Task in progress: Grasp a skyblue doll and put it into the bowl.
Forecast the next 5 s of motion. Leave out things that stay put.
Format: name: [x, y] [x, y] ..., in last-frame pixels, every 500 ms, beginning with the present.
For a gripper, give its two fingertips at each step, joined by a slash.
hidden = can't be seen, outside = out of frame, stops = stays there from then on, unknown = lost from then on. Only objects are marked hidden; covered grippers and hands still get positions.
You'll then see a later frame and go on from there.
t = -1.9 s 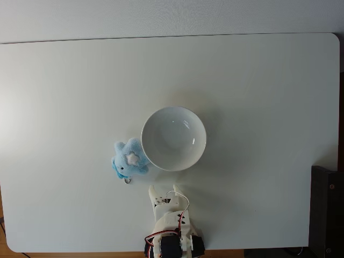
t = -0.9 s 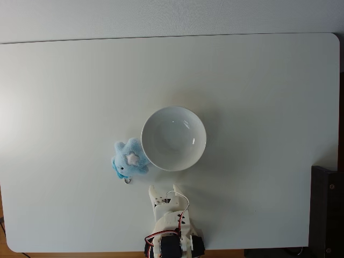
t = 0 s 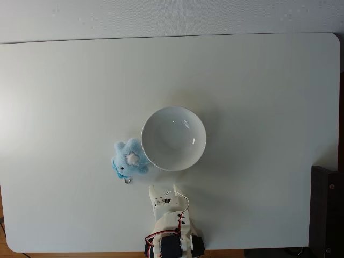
gripper: [172, 173]/[154, 174] [171, 171]/[152, 172] [170, 173]/[147, 175] [170, 183]/[143, 185] [160, 183]/[133, 187] [149, 191]/[98, 206] [148, 179]/[97, 193] [142, 153]/[92, 168] [143, 148]/[99, 161] [131, 141]/[90, 158] [135, 143]/[97, 158]

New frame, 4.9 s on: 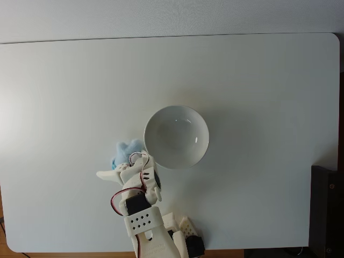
sky-blue plush doll: [131, 160] [129, 160] [129, 160] [131, 158] [134, 153] [132, 139] [127, 135] [154, 135] [181, 135] [192, 133] [182, 128]
white ceramic bowl: [176, 137] [178, 136] [178, 136] [178, 136] [181, 135] stops
gripper: [135, 143]/[97, 158] [139, 146]/[103, 161] [139, 146]/[104, 161] [139, 144]/[115, 154] [137, 141]/[132, 144] [129, 129]/[124, 131] [124, 123]/[118, 125] [144, 120]/[137, 122] [196, 119]/[189, 118] [200, 123]/[193, 122] [201, 127]/[157, 120]

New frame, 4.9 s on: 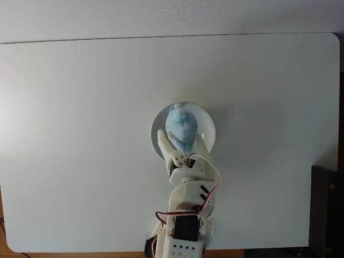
gripper: [201, 124]/[166, 119] [201, 130]/[148, 122] [186, 123]/[164, 122] [159, 163]/[139, 166] [163, 160]/[163, 160] [166, 162]/[166, 162] [169, 178]/[169, 178] stops

